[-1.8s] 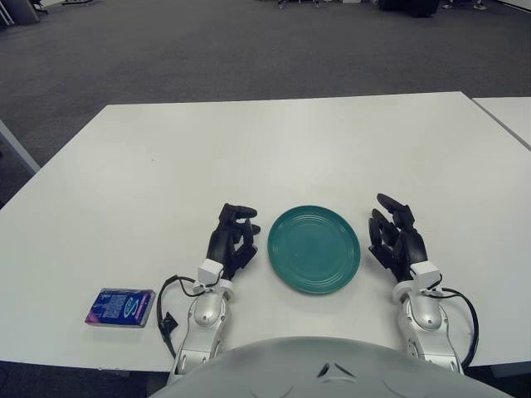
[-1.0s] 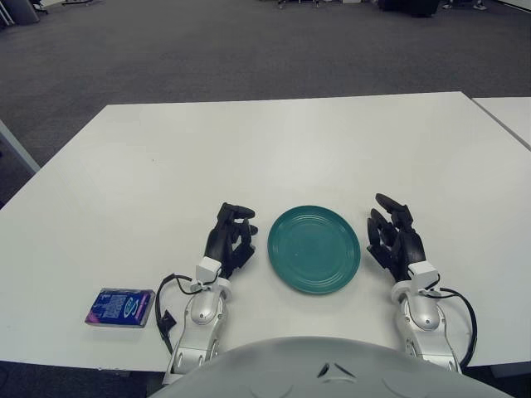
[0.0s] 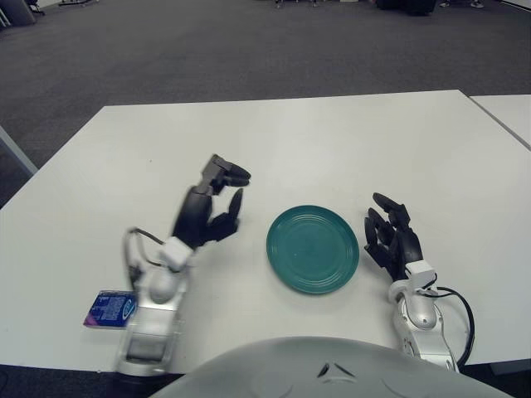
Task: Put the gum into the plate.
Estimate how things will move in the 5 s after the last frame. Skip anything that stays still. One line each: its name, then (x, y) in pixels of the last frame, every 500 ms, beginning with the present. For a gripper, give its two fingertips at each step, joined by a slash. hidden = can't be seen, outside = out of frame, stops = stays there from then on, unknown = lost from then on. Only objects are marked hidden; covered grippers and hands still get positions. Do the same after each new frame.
left robot hand: (241, 189)/(250, 176) (173, 230)/(183, 180) (138, 260)/(160, 201) (127, 281)/(160, 216) (117, 302)/(160, 230) (114, 315)/(162, 242) (117, 323)/(164, 251) (117, 333)/(164, 261) (114, 341)/(161, 271) (112, 336)/(153, 275) (107, 318)/(134, 275)

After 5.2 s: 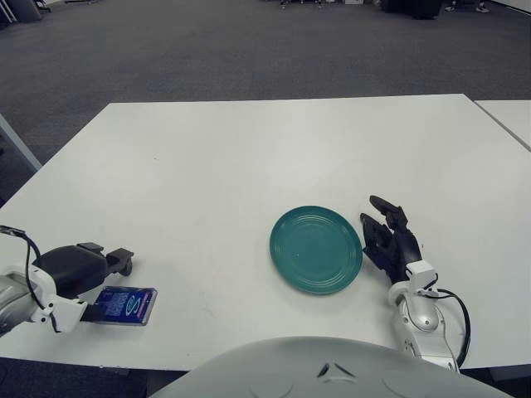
left robot hand: (105, 311)/(127, 274) (100, 285)/(119, 274) (104, 279)/(128, 270) (108, 277)/(131, 270) (110, 298)/(126, 275) (115, 320)/(149, 253) (114, 327)/(148, 251) (113, 334)/(148, 250) (116, 345)/(149, 256) (118, 349)/(149, 260) (120, 349)/(151, 261)

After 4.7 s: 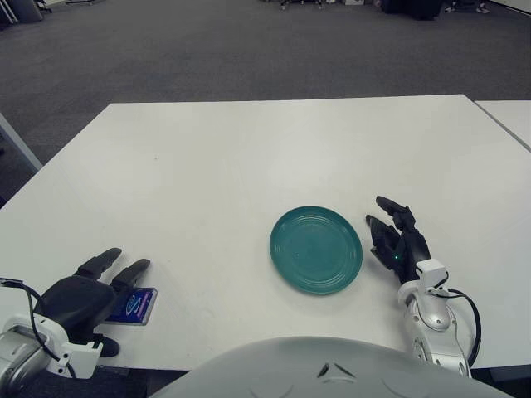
blue gum pack: (121, 306) (121, 306) (121, 306) (124, 284) (126, 261) (129, 239) (112, 240) (95, 240) (104, 250) (120, 261) (132, 255)
left robot hand: (119, 349)/(149, 261) (121, 349)/(151, 260) (123, 349)/(154, 260) (126, 318)/(151, 248) (130, 288)/(149, 237) (134, 257)/(146, 226) (116, 257)/(130, 226) (98, 257)/(114, 226) (106, 267)/(125, 235) (123, 279)/(143, 247) (135, 275)/(154, 242)
right robot hand: (371, 218)/(377, 198) (373, 219)/(379, 199) (374, 220)/(380, 200) (375, 219)/(381, 200) (376, 219)/(381, 199) (377, 219)/(382, 199) (379, 219)/(385, 199) stops

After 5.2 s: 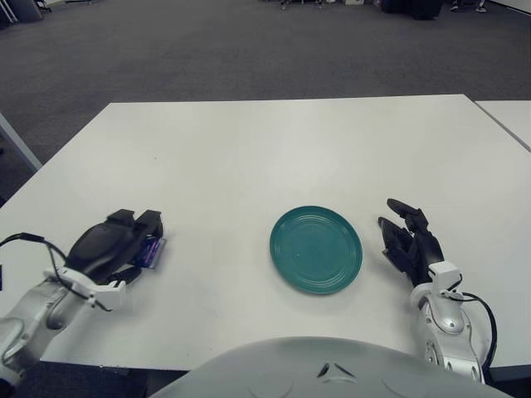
blue gum pack: (136, 250) (174, 235) (189, 221) (220, 219) (262, 207) (288, 218) (302, 227) (303, 235) (304, 246) stops
left robot hand: (139, 269)/(158, 236) (176, 256)/(196, 224) (187, 240)/(208, 210) (217, 235)/(241, 209) (258, 222)/(283, 201) (282, 230)/(311, 213) (292, 238)/(324, 226) (291, 245)/(323, 237) (289, 262)/(330, 235) (287, 277)/(343, 231) (309, 243)/(329, 174)
right robot hand: (382, 221)/(388, 201) (381, 220)/(387, 200) (379, 219)/(385, 200) (377, 216)/(383, 199) (374, 216)/(379, 197) (367, 214)/(372, 196) (363, 215)/(370, 197) (364, 214)/(371, 196) (366, 214)/(372, 195) (370, 214)/(375, 194) (373, 213)/(377, 193)

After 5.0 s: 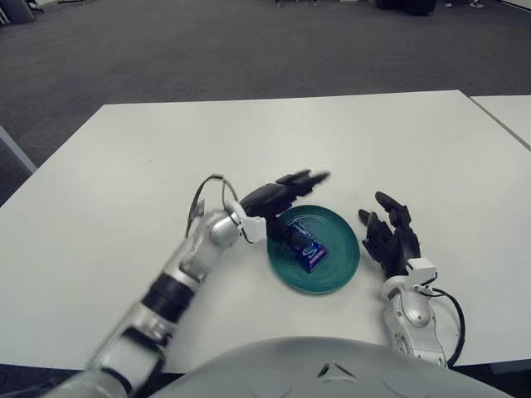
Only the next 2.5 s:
left robot hand: (309, 243)/(329, 174) (263, 204)/(256, 181) (240, 220)/(242, 186) (227, 216)/(244, 200) (230, 222)/(248, 208) (231, 224)/(249, 209)

